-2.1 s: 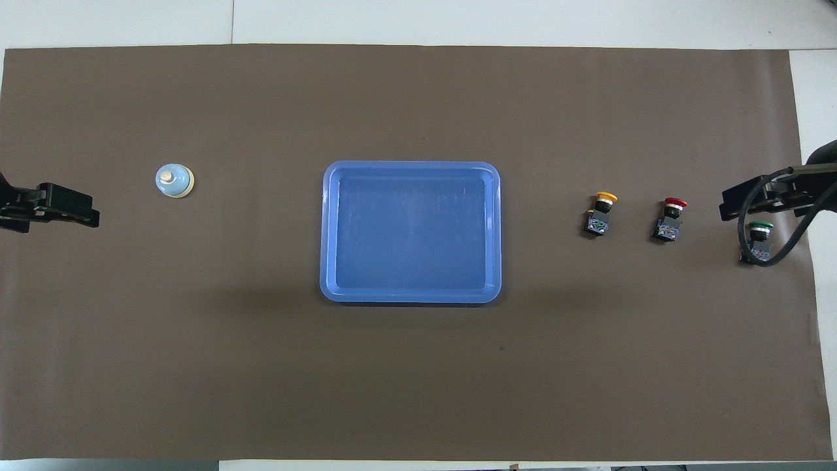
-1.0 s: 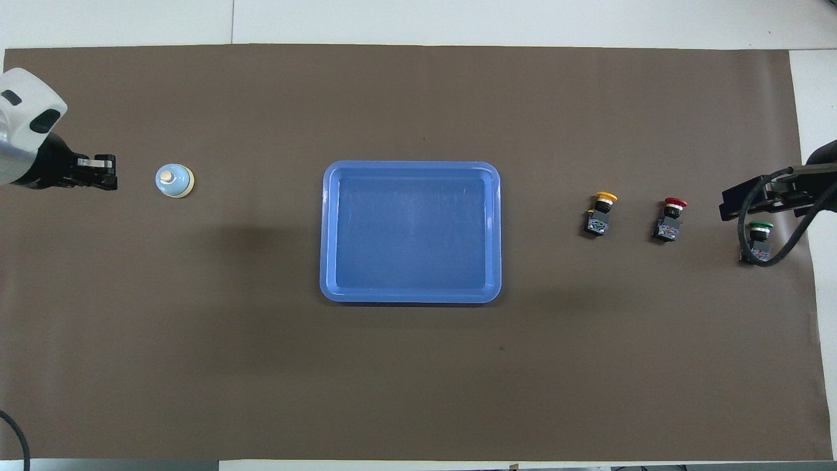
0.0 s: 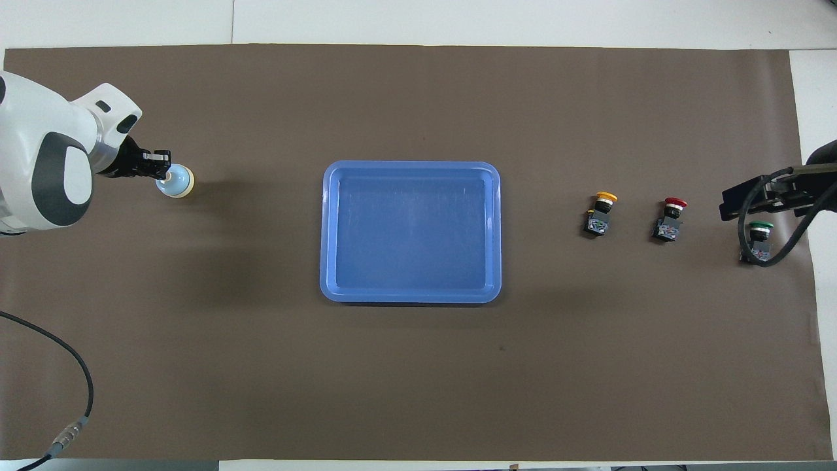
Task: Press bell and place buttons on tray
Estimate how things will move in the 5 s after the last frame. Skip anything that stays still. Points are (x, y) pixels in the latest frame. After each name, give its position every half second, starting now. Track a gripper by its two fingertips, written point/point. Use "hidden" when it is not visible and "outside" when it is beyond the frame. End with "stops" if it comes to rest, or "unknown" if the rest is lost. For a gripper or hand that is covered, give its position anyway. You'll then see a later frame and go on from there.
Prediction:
left gripper: (169, 175)/(169, 167) (169, 175)/(170, 168) (144, 176)/(145, 166) (93, 191)/(85, 178) (82, 203)/(73, 191) (83, 207)/(73, 194) (83, 211)/(73, 197) (85, 218)/(76, 203) (86, 225)/(79, 211) stops
right gripper: (721, 213)/(723, 200) (721, 213)/(723, 200) (721, 213)/(723, 200) (721, 213)/(723, 200) (721, 213)/(723, 200) (721, 213)/(723, 200) (720, 217)/(722, 204) (691, 223)/(692, 211) (642, 230)/(640, 218) (608, 227)/(621, 222) (581, 223)/(611, 225)

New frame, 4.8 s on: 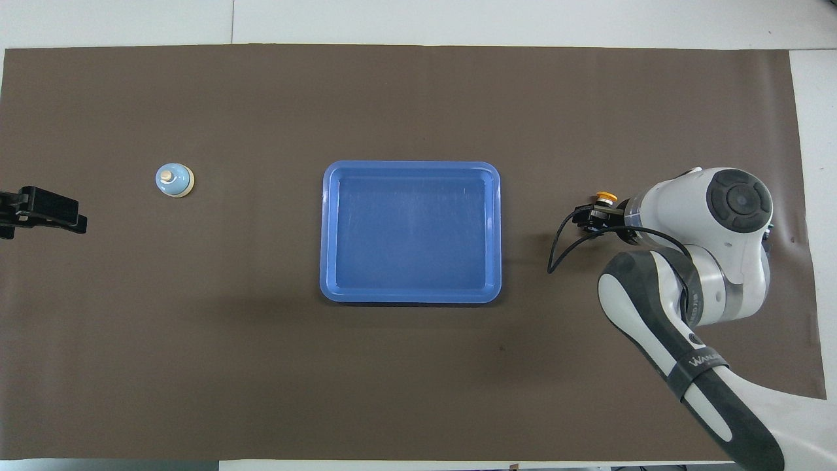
yellow push button: (600, 215) (600, 215) (600, 215) (594, 213) (557, 189) (470, 217) (457, 228) (461, 234) (467, 234) stops
right gripper: (582, 224)/(609, 225) (579, 220)/(613, 226) (584, 217)/(611, 224) (582, 214)/(605, 219) (545, 190)/(569, 194) (459, 219)/(482, 223) (447, 230)/(469, 234) (451, 235)/(473, 239) (463, 213)/(493, 219) (520, 189)/(551, 196) (631, 187)/(662, 194)

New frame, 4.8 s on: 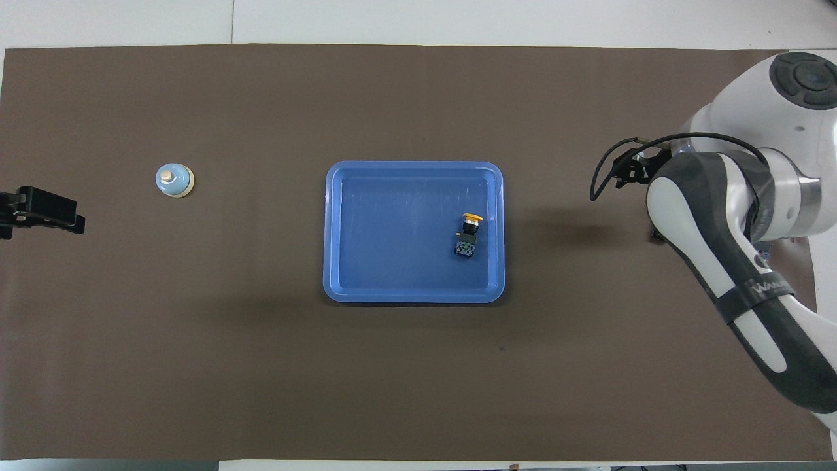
red push button: (670, 220) (670, 220) (670, 220) (669, 219) (647, 207) (582, 195) hidden hidden hidden hidden (422, 233)
right gripper: (624, 179)/(655, 186) (646, 203)/(676, 210) (655, 218)/(685, 224) (656, 221)/(681, 227) (636, 210)/(658, 215) (570, 197)/(594, 203) (436, 215)/(460, 220) (408, 224)/(430, 229) (409, 231)/(431, 237) (408, 234)/(435, 241) (455, 208)/(486, 216)

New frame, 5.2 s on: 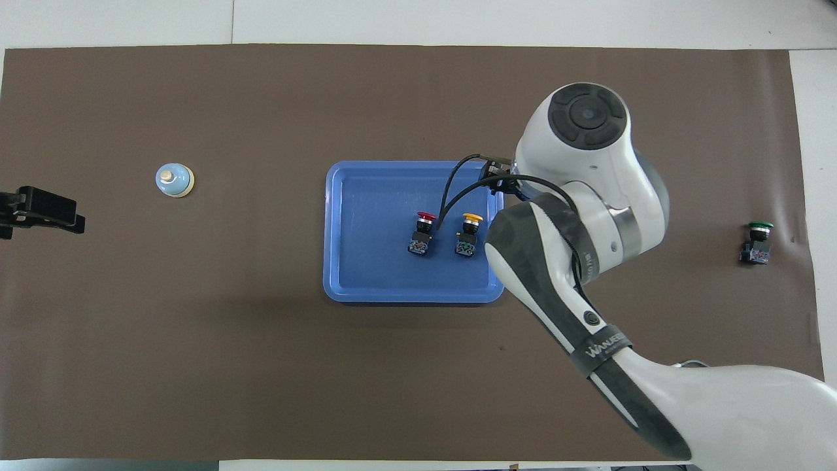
green push button: (757, 243) (757, 243) (757, 243) (757, 243) (757, 243) (757, 243) (751, 238) (710, 210) (646, 191) hidden hidden
right gripper: (493, 187)/(524, 195) (641, 181)/(671, 188) (742, 202)/(770, 207) (744, 237)/(772, 240) (741, 241)/(773, 245) (742, 245)/(771, 249) (739, 240)/(762, 243) (698, 212)/(722, 215) (612, 194)/(636, 197) (449, 201)/(473, 204) (375, 215)/(399, 218)

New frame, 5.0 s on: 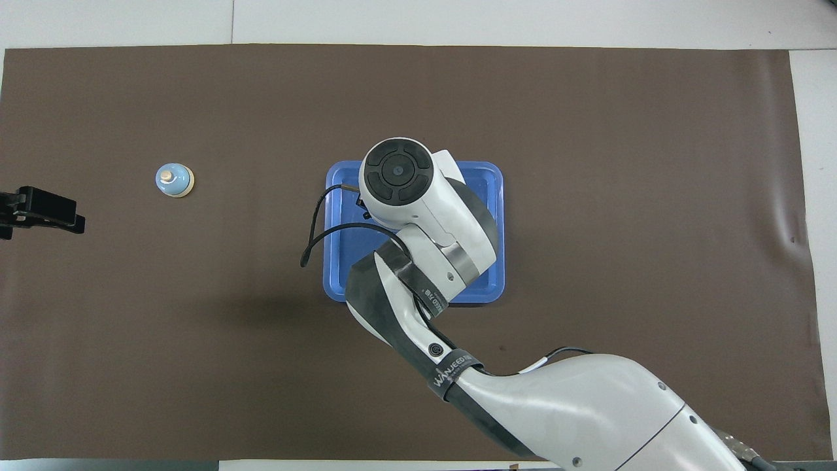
left gripper: (85, 225)/(76, 211) (85, 225)/(76, 211) (85, 225)/(76, 211) (85, 225)/(76, 211) (85, 225)/(76, 211) (84, 223)/(75, 209) (83, 211)/(75, 197) (100, 185)/(95, 174) (143, 168)/(145, 159) (151, 167)/(152, 159) (166, 174)/(168, 167)
right gripper: (370, 216)/(394, 218) (361, 242)/(385, 246) (359, 241)/(387, 246) (408, 203)/(440, 208) (524, 154)/(552, 155) (631, 166)/(646, 156) (708, 217)/(710, 201) (711, 220)/(713, 205) stops

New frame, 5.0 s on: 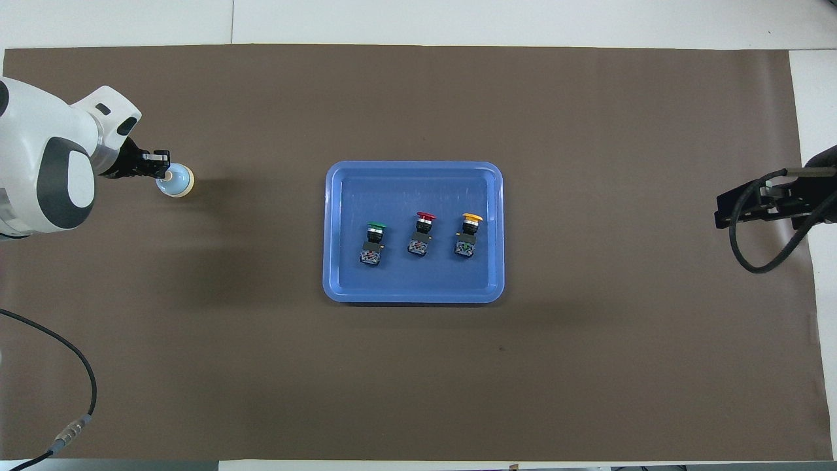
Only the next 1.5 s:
left gripper: (167, 174)/(169, 167) (160, 175)/(160, 167) (109, 179)/(102, 167) (79, 209)/(69, 196)

